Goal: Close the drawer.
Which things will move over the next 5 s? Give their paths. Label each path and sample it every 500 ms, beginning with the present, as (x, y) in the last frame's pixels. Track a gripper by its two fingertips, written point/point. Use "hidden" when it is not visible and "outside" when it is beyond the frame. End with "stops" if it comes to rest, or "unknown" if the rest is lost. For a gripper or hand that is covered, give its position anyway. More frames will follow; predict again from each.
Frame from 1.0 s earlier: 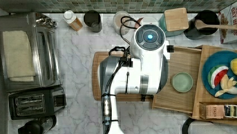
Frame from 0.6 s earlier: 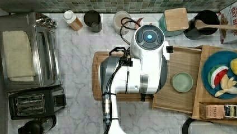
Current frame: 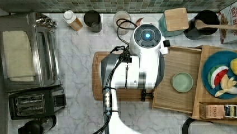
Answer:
wooden drawer with black handle: (177, 78) (177, 78) (177, 78) (177, 78) (177, 78) (177, 78) (181, 79) (193, 81) (209, 83) (214, 84) (215, 84)
small green bowl: (182, 82) (182, 82) (182, 82) (182, 82) (182, 82) (182, 82) (186, 83) (193, 84) hidden hidden hidden
gripper: (139, 61)/(136, 59) (139, 61)/(135, 59) (139, 61)/(136, 60) (138, 65)/(135, 65) (138, 67)/(136, 67) (140, 66)/(137, 66) (150, 68)/(147, 69) (162, 70)/(159, 70) (181, 74)/(178, 74) (187, 75)/(184, 74) (187, 75)/(184, 74)

